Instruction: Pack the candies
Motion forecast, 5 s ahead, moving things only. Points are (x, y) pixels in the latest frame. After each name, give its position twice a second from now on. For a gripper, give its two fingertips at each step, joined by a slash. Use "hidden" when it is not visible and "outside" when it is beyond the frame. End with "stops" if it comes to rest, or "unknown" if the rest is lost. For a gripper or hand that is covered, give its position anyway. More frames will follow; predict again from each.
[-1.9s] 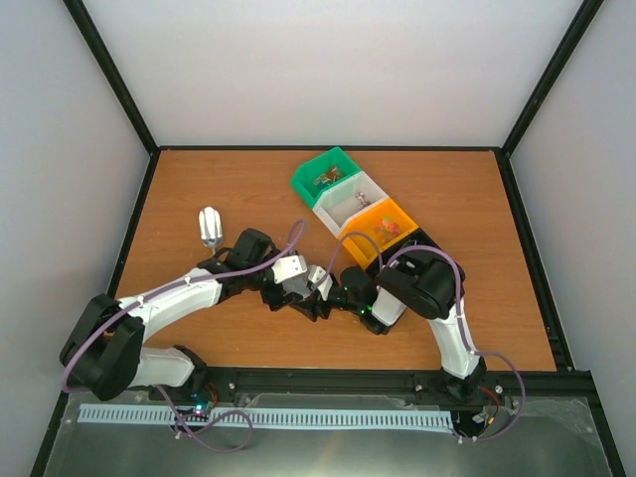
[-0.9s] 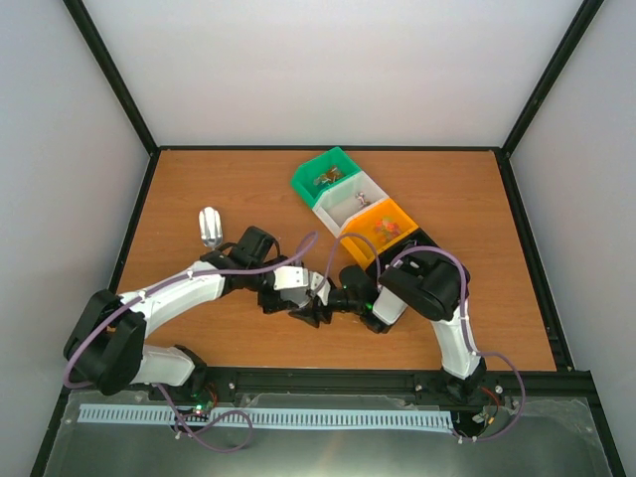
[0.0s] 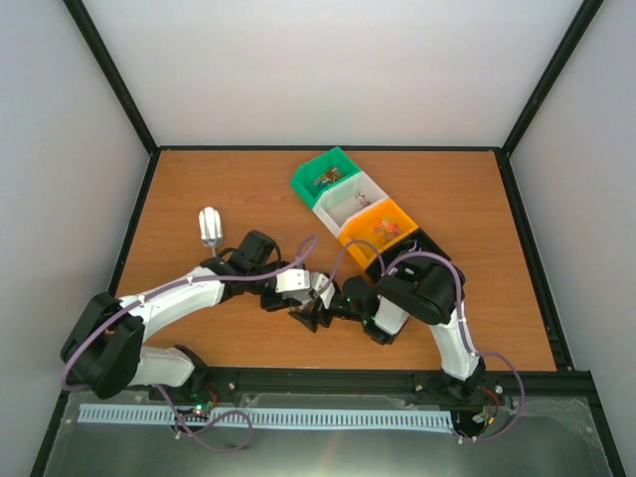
robot's left gripper: (297, 280)/(299, 303) (289, 269)/(296, 306) (290, 275)/(297, 310) (293, 273)/(300, 307) (294, 274)/(300, 307) (294, 275)/(300, 307) (295, 279)/(297, 311) (294, 274)/(301, 304) (294, 280)/(296, 312) (295, 271)/(302, 301) (298, 278)/(300, 309)

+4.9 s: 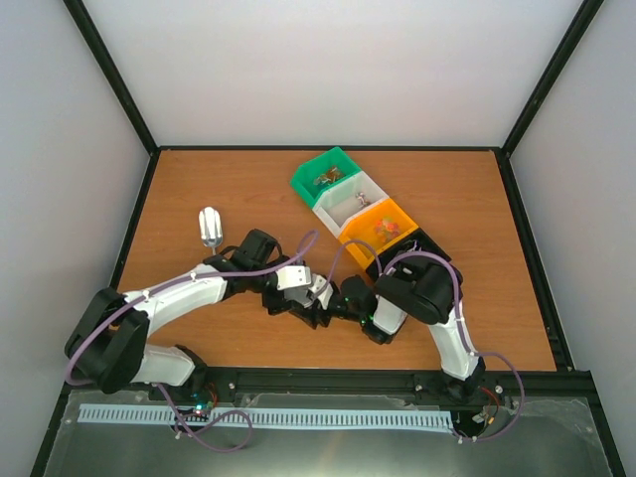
robot's left gripper: (297, 276)/(301, 307) (299, 270)/(304, 301) (298, 272)/(303, 302) (297, 274)/(300, 303) (292, 267)/(300, 293) (288, 284)/(292, 301) (289, 274)/(295, 309) (295, 280)/(300, 315) stops
robot's right gripper: (290, 311)/(300, 285) (290, 309)/(305, 277) (292, 304)/(305, 279) (292, 311)/(306, 279) (294, 296)/(313, 271) (294, 305)/(306, 279) (291, 316)/(300, 288) (290, 316)/(299, 288) (290, 316)/(298, 289) (290, 317)/(298, 289) (292, 323)/(299, 288)

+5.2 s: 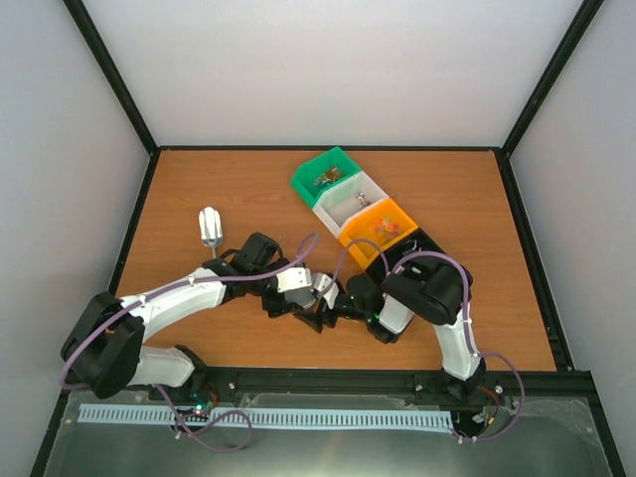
robot's left gripper: (296, 278)/(301, 309) (297, 275)/(303, 306) (300, 282)/(298, 314) (300, 276)/(304, 307) (298, 279)/(301, 310) (299, 287)/(293, 318) (298, 287)/(297, 318) (287, 282)/(290, 299) (283, 274)/(288, 293) (281, 271)/(288, 299) (254, 243)/(273, 270)
robot's right gripper: (294, 314)/(307, 283) (294, 309)/(306, 283) (300, 318)/(308, 291) (294, 313)/(306, 282) (292, 310)/(303, 283) (295, 321)/(301, 293) (295, 323)/(303, 288) (304, 311)/(315, 277) (308, 312)/(318, 278) (317, 310)/(328, 276) (322, 290)/(334, 256)

